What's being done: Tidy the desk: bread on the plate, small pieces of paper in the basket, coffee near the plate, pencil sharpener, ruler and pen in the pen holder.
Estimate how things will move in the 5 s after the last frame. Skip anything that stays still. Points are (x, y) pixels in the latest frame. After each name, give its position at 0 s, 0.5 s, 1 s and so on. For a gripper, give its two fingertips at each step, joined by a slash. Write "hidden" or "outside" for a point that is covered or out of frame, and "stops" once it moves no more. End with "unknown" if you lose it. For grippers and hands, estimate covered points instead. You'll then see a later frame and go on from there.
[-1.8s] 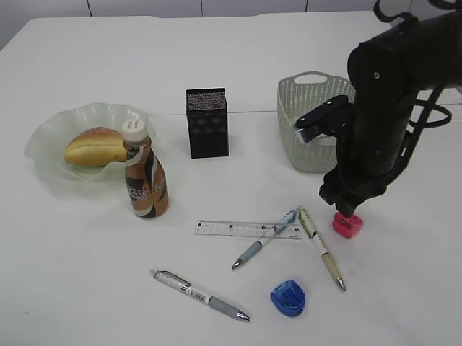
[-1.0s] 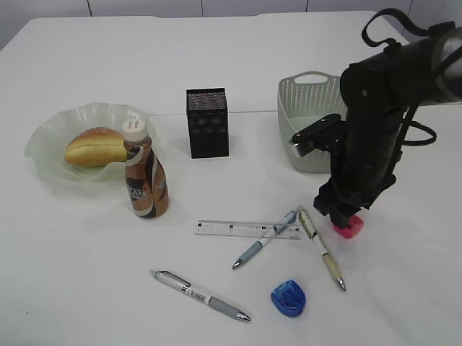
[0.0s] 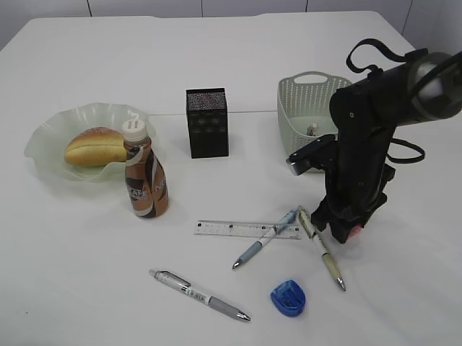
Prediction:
pink pencil sharpener: (348, 226) (316, 169) (284, 112) (228, 85) (208, 84) hidden hidden hidden hidden hidden hidden
robot's right gripper: (341, 238)/(356, 225) (338, 226)/(355, 215) (268, 116)/(288, 115) (208, 77)/(226, 83) (193, 79)/(209, 86) (188, 77)/(210, 88) (220, 98)/(246, 103) (238, 83)/(266, 84) (260, 166)/(290, 157) (294, 280)/(324, 259) (269, 318)/(301, 297)

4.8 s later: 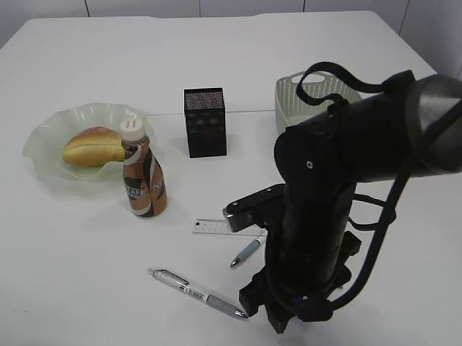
blue pencil sharpener: hidden hidden (284, 298) (284, 298) (284, 298) (272, 267) (247, 209) (252, 106) (224, 92) (211, 84) (209, 79)
robot's right gripper: (280, 327)/(312, 305) (268, 312)/(299, 292) (271, 311)/(301, 291) (268, 308)/(297, 290) (272, 312)/(296, 296) (270, 305)/(294, 289) (235, 220)/(260, 209) (238, 107)/(262, 107) (209, 91)/(228, 97) (200, 79)/(217, 86) (196, 76)/(215, 85)

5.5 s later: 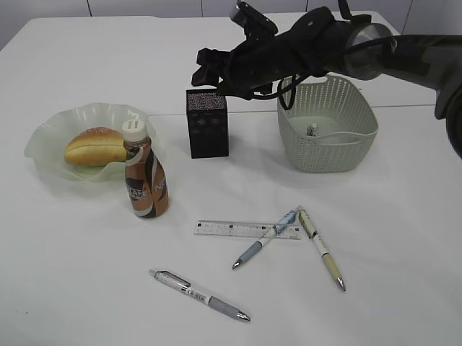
clear plastic ruler: (247, 229) (247, 229) (247, 229) (247, 229) (247, 229) (247, 229) (247, 229) (247, 229) (245, 225) (238, 210) (232, 188)
robot's right gripper: (195, 81)/(215, 90) (235, 91)/(259, 92) (270, 108)/(297, 106) (266, 164)/(288, 152) (232, 196)/(239, 172) (241, 218)/(246, 194) (243, 236)/(247, 212) (242, 239)/(246, 215) (242, 237)/(245, 216) (244, 238)/(246, 224) (228, 195)/(233, 181)

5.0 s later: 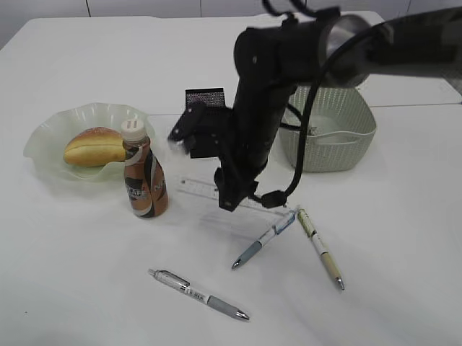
clear plastic ruler: (232, 197) (223, 89) (208, 46) (200, 46) (197, 64) (197, 91) (201, 99) (204, 108) stops
robot's left gripper: outside outside outside outside/(0, 244) outside/(1, 242) outside/(2, 239) outside/(2, 238) outside/(3, 235) outside/(9, 217) stops
robot's right gripper: (230, 204)/(234, 190) (220, 95)/(226, 86) (200, 49)/(210, 43) (190, 35)/(199, 28) (193, 64)/(202, 58) (188, 73)/(201, 66) (199, 53)/(214, 48) (218, 51)/(239, 43) (238, 88)/(263, 80) (288, 193)/(313, 183) (305, 201)/(326, 191)

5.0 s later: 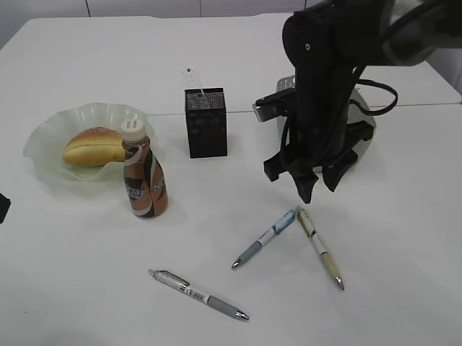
beige and white pen: (321, 248) (321, 248) (321, 248) (321, 248) (322, 252) (312, 208) (273, 137) (234, 82) (221, 65) (207, 59) (207, 76)
robot's left gripper: outside/(9, 216) outside/(13, 218) outside/(18, 220) outside/(18, 220) outside/(18, 221) outside/(17, 221) outside/(9, 237) outside/(8, 243) outside/(8, 244) outside/(4, 254) outside/(0, 258)
robot's right gripper: (305, 198)/(327, 188) (304, 223)/(324, 213) (302, 226)/(322, 218) (298, 234)/(318, 226) (306, 235)/(312, 233) (297, 178)/(302, 176) (259, 116)/(263, 115) (232, 51)/(236, 52) (222, 43)/(226, 44) (208, 45)/(211, 46) (202, 63)/(206, 64)

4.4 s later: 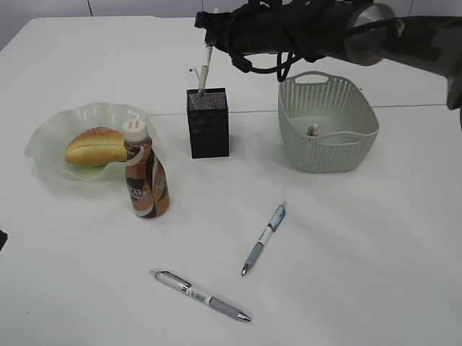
beige and white pen: (207, 55) (207, 72) (206, 88) (206, 106) stops
robot's left gripper: outside/(5, 252) outside/(1, 258) outside/(0, 258) outside/(0, 258) outside/(3, 250) outside/(7, 241) stops
robot's right gripper: (209, 37)/(213, 39) (205, 57)/(208, 58) (194, 65)/(207, 66) (189, 49)/(208, 52) (225, 70)/(247, 69) (256, 95)/(280, 92) (245, 206)/(271, 199) (247, 204)/(274, 208) (252, 221)/(278, 227) (252, 216)/(275, 226) (254, 223)/(277, 232)

